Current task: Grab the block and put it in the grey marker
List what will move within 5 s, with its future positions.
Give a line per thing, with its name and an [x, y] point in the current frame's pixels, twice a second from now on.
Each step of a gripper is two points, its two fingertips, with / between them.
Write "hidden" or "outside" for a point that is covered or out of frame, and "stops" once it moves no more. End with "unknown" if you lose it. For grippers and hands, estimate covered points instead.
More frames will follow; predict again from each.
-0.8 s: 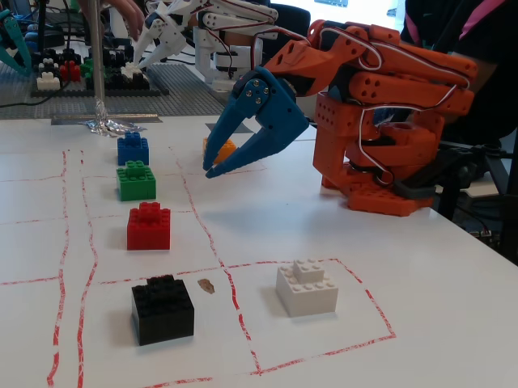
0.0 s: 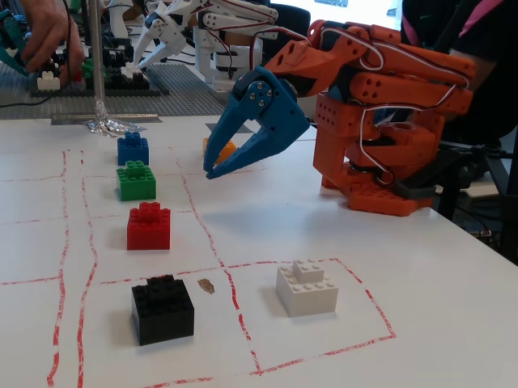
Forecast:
orange toy block: [219, 149] [219, 149] [219, 149] [219, 149] [219, 149] [219, 149] [219, 149] [220, 149] [216, 143] [217, 117] [223, 97]
gripper: [213, 177]/[213, 177] [215, 178]/[215, 178] [221, 149]/[221, 149] [220, 116]/[220, 116] [223, 120]/[206, 112] [232, 128]/[211, 119] [224, 146]/[204, 137] [229, 160]/[216, 153] [230, 160]/[219, 156] [224, 120]/[202, 117] [241, 103]/[218, 101]

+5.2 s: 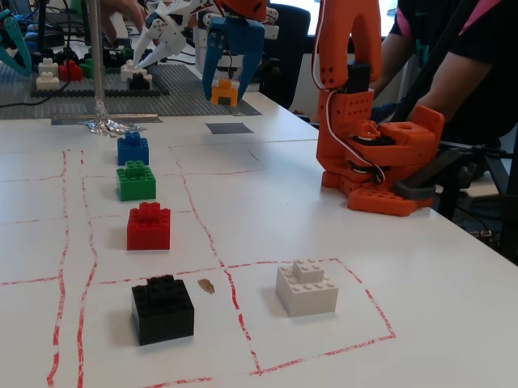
orange toy block: [224, 93] [232, 107] [232, 117] stops
gripper: [239, 104]/[217, 102] [246, 124]/[225, 123] [246, 125]/[225, 124] [257, 121]/[205, 123] [265, 108]/[223, 111] [227, 121]/[221, 120] [219, 140]/[219, 140] [202, 163]/[202, 163] [204, 172]/[204, 172] [212, 175]/[212, 175] [212, 175]/[212, 175]

